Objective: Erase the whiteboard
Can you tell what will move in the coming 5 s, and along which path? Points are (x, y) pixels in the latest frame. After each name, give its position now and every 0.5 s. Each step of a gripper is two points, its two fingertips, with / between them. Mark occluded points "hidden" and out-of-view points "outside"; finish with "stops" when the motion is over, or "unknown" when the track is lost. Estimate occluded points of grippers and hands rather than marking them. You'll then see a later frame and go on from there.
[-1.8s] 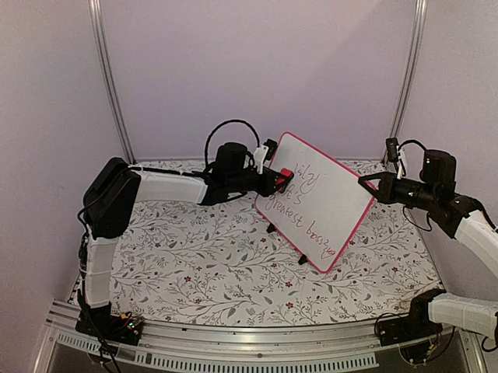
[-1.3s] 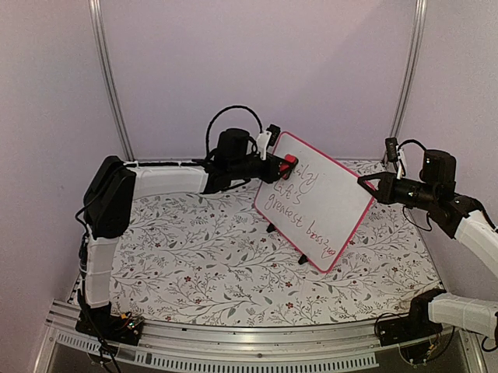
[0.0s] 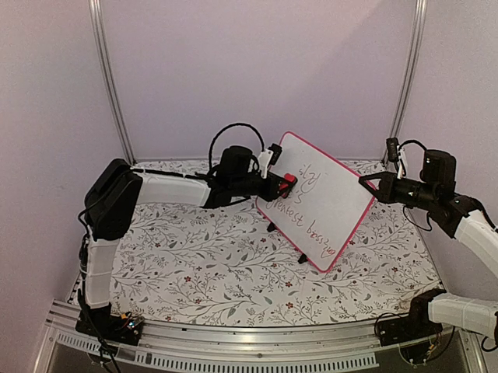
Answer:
red and black eraser: (287, 186) (292, 177) (293, 179) (293, 180) (293, 179) (296, 173) (297, 173) (296, 180) (298, 174) stops
robot's left gripper: (286, 183)/(291, 185) (290, 174)/(295, 176) (291, 177)/(296, 179) (291, 177)/(296, 180) (294, 171)/(298, 173) (291, 181)/(295, 183) (298, 165)/(302, 167) (292, 185)/(296, 188) (299, 165)/(303, 168) (292, 185)/(296, 188) (297, 166)/(301, 168)

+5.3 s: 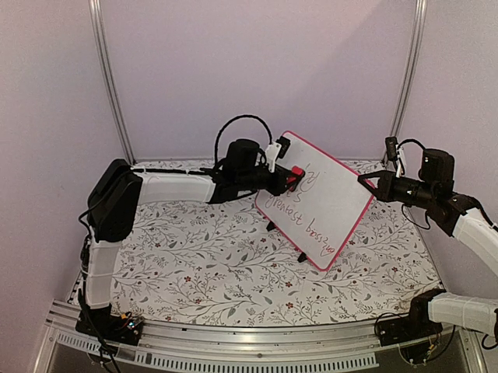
red and black eraser: (295, 179) (294, 181) (301, 163) (293, 187) (295, 188) (297, 189) (300, 185) (303, 180) (302, 185) (306, 176) (301, 193)
robot's left gripper: (293, 176)/(298, 179) (293, 178)/(298, 181) (299, 161)/(305, 164) (291, 184)/(296, 187) (298, 170)/(303, 174) (297, 186)/(302, 189) (301, 176)/(306, 180) (300, 181)/(305, 184) (300, 181)/(305, 184) (305, 174)/(310, 177) (299, 191)/(303, 195)

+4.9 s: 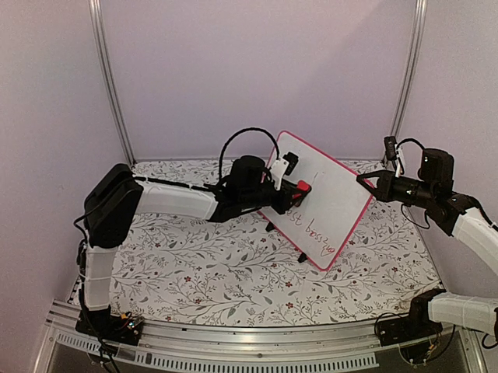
red and black eraser: (300, 194) (304, 187) (307, 180) (308, 177) (307, 182) (304, 186) (302, 191) (299, 194) (295, 197) (293, 198) (289, 195)
robot's left gripper: (299, 190)/(304, 194) (300, 189)/(304, 192) (307, 172)/(312, 176) (307, 174)/(312, 178) (304, 180)/(309, 183) (303, 183)/(308, 186) (300, 187)/(305, 191) (297, 191)/(302, 195) (292, 193)/(298, 197) (289, 193)/(295, 197) (286, 191)/(291, 194)

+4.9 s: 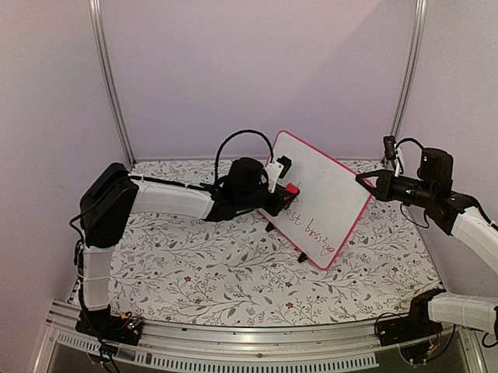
red and black eraser: (289, 196) (289, 190) (287, 182) (269, 169) (256, 177) (250, 182) (255, 181) (255, 184) (255, 186) (257, 185) (256, 189)
robot's left gripper: (286, 191)/(291, 195) (286, 185)/(292, 189) (289, 179)/(294, 183) (261, 153)/(267, 155) (256, 160)/(261, 163) (251, 180)/(256, 181) (254, 178)/(259, 179) (254, 181)/(259, 183) (253, 185)/(258, 186) (255, 183)/(260, 185) (257, 181)/(262, 182)

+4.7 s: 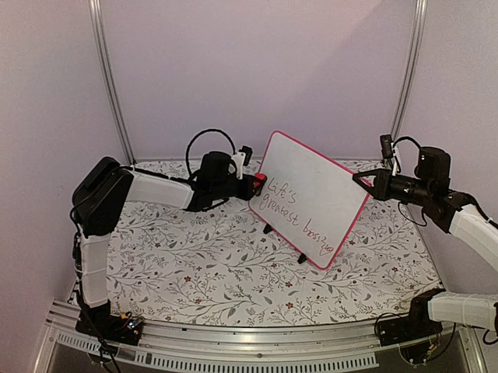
red and black eraser: (258, 184) (254, 194) (257, 187) (257, 185) (256, 188) (258, 192) (254, 185) (254, 193) (257, 188) (257, 191) (259, 197)
robot's left gripper: (257, 182)/(262, 183) (253, 192)/(259, 193) (255, 186)/(260, 188) (254, 182)/(260, 183) (254, 185)/(259, 186) (255, 190)/(261, 191) (251, 180)/(257, 181) (253, 189)/(258, 191) (255, 186)/(260, 188) (257, 185)/(262, 187) (257, 194)/(262, 196)

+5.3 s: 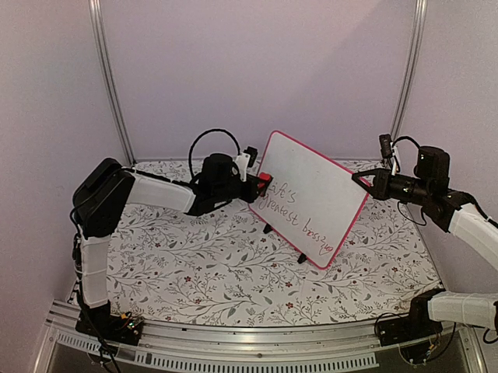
red and black eraser: (264, 184) (265, 183) (263, 190) (262, 195) (263, 197) (264, 197) (268, 191) (268, 193) (264, 201) stops
robot's left gripper: (262, 181)/(267, 183) (263, 180)/(269, 182) (262, 188)/(267, 190) (260, 194)/(265, 196) (262, 195)/(267, 197) (263, 194)/(268, 196) (267, 188)/(272, 190) (266, 190)/(271, 192) (263, 199)/(268, 201) stops

